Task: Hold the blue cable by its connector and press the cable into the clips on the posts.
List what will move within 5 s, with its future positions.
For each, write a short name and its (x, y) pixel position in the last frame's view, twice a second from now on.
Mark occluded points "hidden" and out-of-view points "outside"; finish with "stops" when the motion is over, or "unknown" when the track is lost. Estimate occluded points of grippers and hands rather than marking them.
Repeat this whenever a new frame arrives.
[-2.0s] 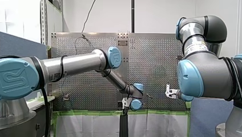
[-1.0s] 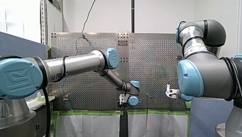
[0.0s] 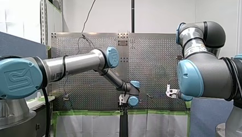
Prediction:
robot's left gripper: (134, 98) (137, 97) (141, 101) (153, 100) (152, 97) (152, 98) (151, 99) (151, 99) (150, 99) (149, 100) (155, 93)

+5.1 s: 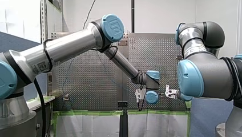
robot's left gripper: (154, 91) (153, 82) (147, 76) (143, 69) (139, 61) (135, 54) (128, 63) (118, 84) (111, 95) (107, 100) (107, 100)
robot's right gripper: (172, 93) (171, 93) (171, 94) (170, 94) (169, 94) (170, 93) (169, 93) (170, 89) (174, 82) (173, 77) (173, 77)

